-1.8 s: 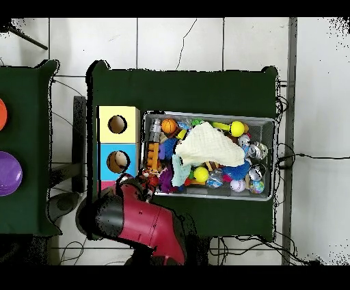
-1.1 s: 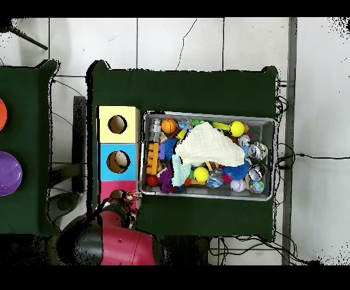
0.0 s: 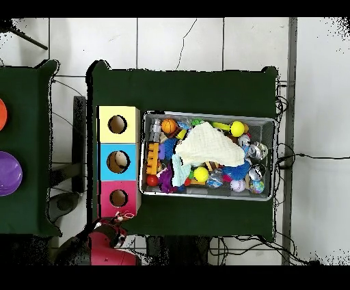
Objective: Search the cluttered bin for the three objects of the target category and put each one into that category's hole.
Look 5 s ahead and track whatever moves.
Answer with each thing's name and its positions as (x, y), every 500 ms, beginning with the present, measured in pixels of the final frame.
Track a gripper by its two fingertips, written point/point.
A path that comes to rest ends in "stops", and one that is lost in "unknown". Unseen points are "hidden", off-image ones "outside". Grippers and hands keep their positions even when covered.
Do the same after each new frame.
small red figurine with string loop: (121, 217) (116, 218) (118, 217) (118, 218) (116, 221) (117, 213) (119, 199) (125, 186) (131, 179) (127, 181) (124, 187)
gripper: (120, 219)/(120, 219) (118, 219)/(118, 219) (119, 219)/(119, 219) (119, 221)/(119, 221) (117, 226)/(117, 226) (118, 213)/(118, 213) (117, 201)/(117, 201) (128, 186)/(128, 186) (134, 179)/(134, 179) (127, 184)/(127, 184) (123, 192)/(123, 192)

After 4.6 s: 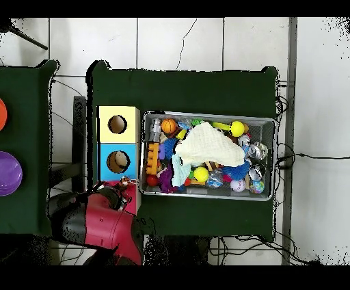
small red figurine with string loop: (125, 183) (124, 188) (124, 189) (123, 191) (122, 192) (121, 194) (120, 197) (120, 199) hidden hidden hidden
gripper: (126, 185)/(126, 185) (123, 192)/(123, 192) (126, 193)/(126, 193) (125, 193)/(125, 193) (124, 194)/(124, 194) (122, 195)/(122, 195) (122, 200)/(122, 200) (118, 195)/(124, 200) (118, 196)/(125, 200) (123, 200)/(123, 200) (124, 201)/(124, 201)

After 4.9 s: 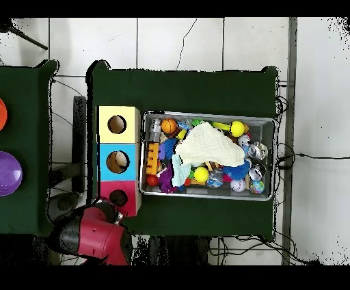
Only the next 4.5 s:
gripper: (124, 201)/(124, 201) (126, 201)/(126, 201) (133, 196)/(133, 196) (153, 188)/(153, 188) (169, 177)/(169, 177) (177, 174)/(177, 174) (187, 174)/(187, 174) (194, 169)/(194, 169) (196, 168)/(196, 168) (202, 166)/(202, 166)

